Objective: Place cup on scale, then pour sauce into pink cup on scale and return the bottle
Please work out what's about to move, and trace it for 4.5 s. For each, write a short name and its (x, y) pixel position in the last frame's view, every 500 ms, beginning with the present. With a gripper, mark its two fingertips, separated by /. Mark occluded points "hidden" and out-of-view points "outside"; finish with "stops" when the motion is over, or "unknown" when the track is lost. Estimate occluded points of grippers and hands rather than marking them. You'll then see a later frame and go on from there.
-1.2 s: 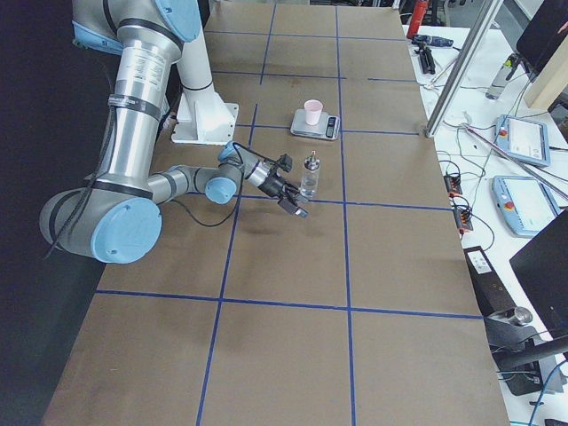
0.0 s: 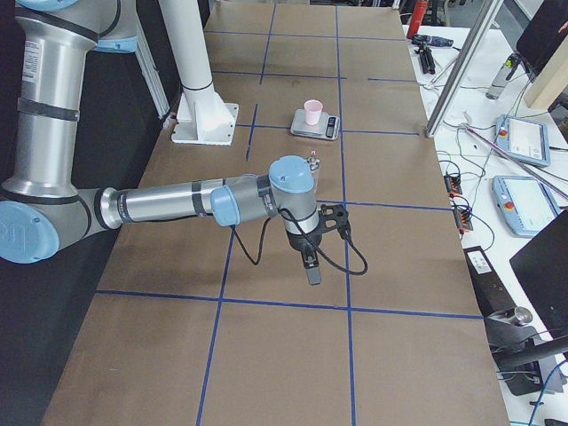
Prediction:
robot's right gripper: (312, 252)/(320, 279) (294, 253)/(294, 283) (294, 250)/(293, 280) (300, 254)/(300, 284) stops

